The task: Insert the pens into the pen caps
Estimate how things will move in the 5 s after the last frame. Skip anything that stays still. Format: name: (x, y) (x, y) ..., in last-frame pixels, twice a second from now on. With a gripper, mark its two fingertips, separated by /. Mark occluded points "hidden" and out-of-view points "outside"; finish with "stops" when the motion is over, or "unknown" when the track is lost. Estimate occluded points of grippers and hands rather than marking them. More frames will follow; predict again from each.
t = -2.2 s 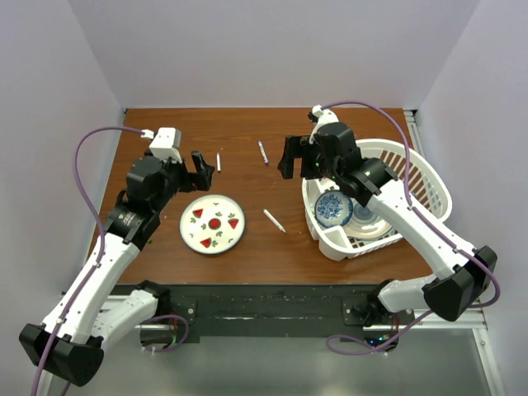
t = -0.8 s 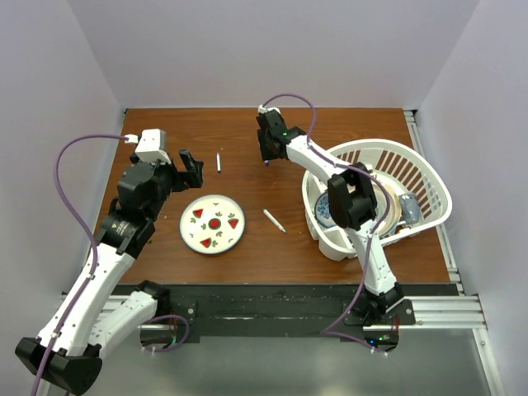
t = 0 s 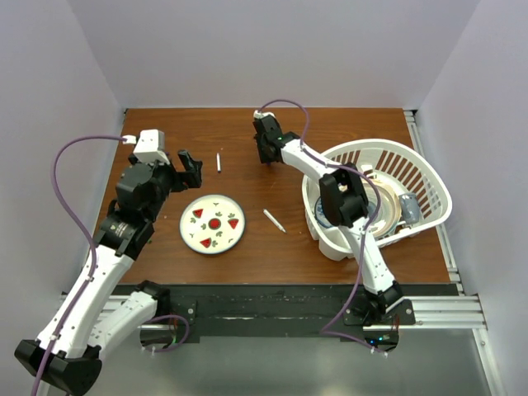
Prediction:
white pen with purple markings: hidden hidden hidden (245, 170) (235, 180) (235, 184) (234, 187) (240, 187) (251, 187) (261, 187) (266, 190)
robot's left gripper: (169, 162)/(199, 161) (169, 168)/(198, 165) (207, 179)/(225, 172) (222, 164)/(237, 159) (232, 160)/(232, 159) (238, 166)/(238, 167) (239, 170)/(239, 170) (230, 166)/(241, 170) (176, 174)/(197, 159) (146, 196)/(166, 182) (138, 159)/(153, 163)
robot's right gripper: (265, 158)/(269, 157) (264, 159)/(264, 159) (266, 161)/(266, 161) (247, 183)/(247, 183) (237, 187)/(237, 187) (228, 192)/(231, 191) (225, 199)/(227, 197) (223, 200)/(224, 200) (240, 198)/(241, 198) (253, 196)/(254, 195) (256, 201)/(257, 201)

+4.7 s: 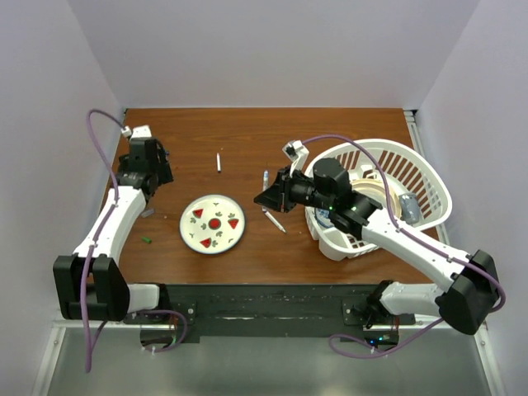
white pen with purple markings: (265, 189) (267, 191) (269, 193) (271, 194) (273, 194) (275, 193) (277, 192) (280, 190) (283, 189) (303, 187) (332, 186)
robot's left gripper: (139, 180)/(162, 175) (156, 189)/(164, 197) (148, 201)/(155, 212) (146, 206)/(153, 216) (156, 200)/(161, 204) (154, 203)/(161, 208) (138, 204)/(150, 211) (150, 207)/(153, 208) (178, 198)/(180, 200) (230, 194)/(230, 197) (260, 233)/(259, 236)
robot's right gripper: (256, 199)/(257, 198) (256, 203)/(257, 203) (258, 206)/(260, 205) (262, 203)/(263, 203) (264, 204)/(265, 203) (266, 201)/(267, 201) (267, 200)/(268, 200) (270, 199)/(271, 198) (272, 197)/(273, 196) (288, 191)/(289, 190) (320, 187)/(322, 186)

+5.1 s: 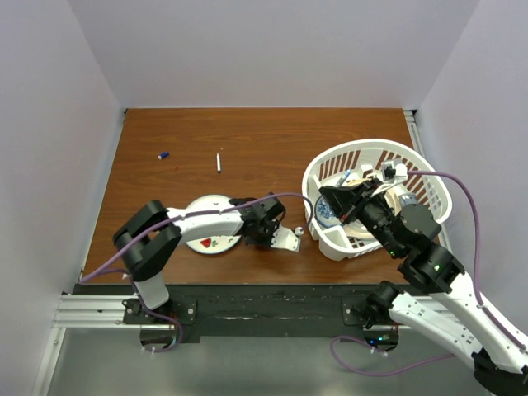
white pen with purple markings: (338, 186) (338, 186) (338, 186) (338, 186) (340, 186) (345, 187) (346, 187) (346, 187) (329, 194) (289, 206) (268, 211)
translucent pen cap: hidden hidden hidden hidden (261, 234) (261, 234) (261, 234) (259, 237) hidden (256, 166) (262, 169)
robot's left gripper: (260, 237)/(259, 240) (261, 215)/(256, 243) (235, 150)/(258, 173) (245, 161)/(276, 166) (255, 202)/(270, 184) (259, 234)/(267, 220) (256, 240)/(263, 230) (256, 240)/(260, 233) (259, 232)/(260, 231) (251, 171)/(251, 171) (263, 165)/(263, 165)
robot's right gripper: (321, 187)/(322, 187) (321, 188)/(322, 187) (317, 188)/(318, 188) (319, 188)/(320, 187) (323, 188)/(324, 188) (328, 191)/(329, 191) (329, 191)/(330, 191) (328, 191)/(330, 191) (318, 196)/(320, 196) (279, 216)/(280, 215) (255, 223)/(256, 222)

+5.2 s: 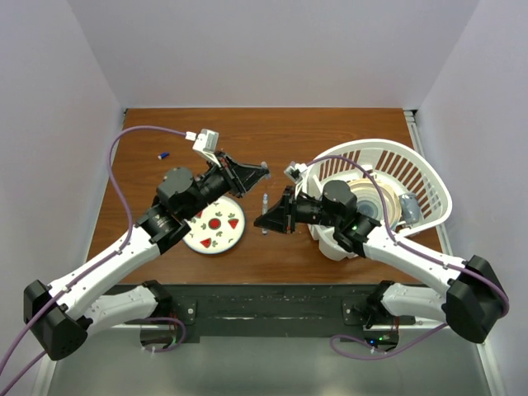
white pen with purple markings: (265, 212) (265, 212) (266, 212) (266, 211) (266, 211) (267, 211) (270, 208) stops
translucent pen cap: (266, 171) (268, 174) (267, 175) (266, 176) (266, 179) (266, 186) (270, 187) (274, 184) (274, 184) hidden hidden
robot's left gripper: (266, 168)/(266, 168) (268, 171)/(268, 171) (267, 172)/(267, 172) (265, 173)/(266, 174) (267, 177)/(267, 177) (267, 185)/(267, 185) (268, 189)/(272, 191) (266, 179)/(279, 192) (282, 167)/(289, 177) (288, 171)/(292, 177) (288, 171)/(289, 172)
robot's right gripper: (254, 222)/(255, 221) (255, 222)/(255, 221) (255, 222)/(256, 221) (256, 222)/(257, 221) (256, 221)/(257, 220) (258, 222)/(259, 221) (261, 219)/(262, 218) stops

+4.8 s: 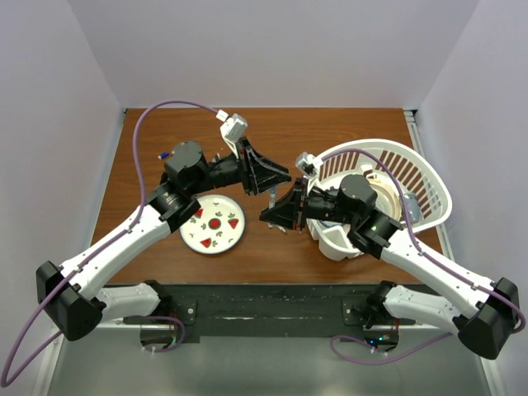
white pen with purple markings: (272, 205) (272, 207) (266, 206) (263, 197) (262, 189) (268, 184) (268, 175) (268, 163) (268, 150) (263, 148) (254, 153)
translucent pen cap: hidden hidden (261, 186) (253, 180) (251, 173) (252, 172) (254, 160) (258, 145) (263, 128) (259, 125) (251, 129)
robot's left gripper: (288, 170)/(291, 175) (288, 175)/(289, 178) (275, 176)/(276, 178) (265, 170)/(266, 172) (261, 162)/(262, 163) (261, 163)/(262, 164) (265, 147)/(267, 148) (266, 120)/(272, 132) (248, 136)/(256, 156) (264, 152)/(265, 165) (271, 162)/(270, 166)
robot's right gripper: (260, 215)/(261, 214) (261, 215)/(262, 214) (258, 214)/(259, 213) (259, 206)/(260, 204) (257, 196)/(258, 195) (254, 179)/(256, 177) (256, 170)/(257, 168) (255, 155)/(256, 153) (257, 143)/(258, 141) (252, 139)/(253, 138) (242, 145)/(243, 144)

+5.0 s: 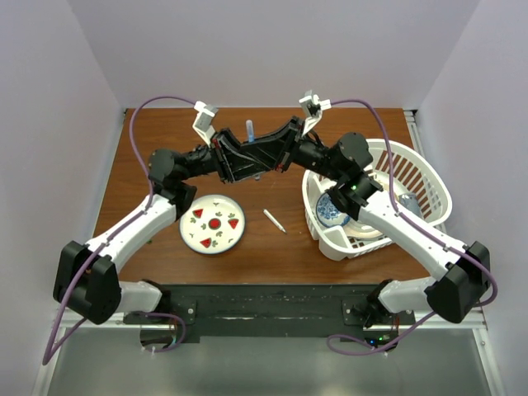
white pen with purple markings: (253, 153) (254, 153) (254, 165) (256, 173) (258, 176) (264, 172) (269, 167) (273, 160) (272, 165) (270, 171) (251, 173)
translucent pen cap: (250, 130) (250, 130) (253, 142) (258, 152) (260, 157) (269, 155) (274, 151) hidden hidden hidden hidden
robot's left gripper: (271, 163)/(270, 166) (272, 164)/(272, 166) (271, 175)/(270, 178) (272, 183)/(271, 186) (272, 187)/(271, 189) (276, 178)/(276, 180) (279, 174)/(280, 176) (283, 164)/(284, 166) (281, 168)/(282, 169) (279, 171)/(280, 172) (269, 162)/(270, 163)
robot's right gripper: (242, 145)/(243, 143) (242, 146)/(243, 144) (245, 164)/(253, 147) (244, 153)/(253, 134) (244, 151)/(244, 150) (256, 147)/(257, 146) (260, 144)/(262, 143) (267, 136)/(268, 135) (266, 141)/(268, 141) (266, 148)/(267, 148) (256, 152)/(256, 152)

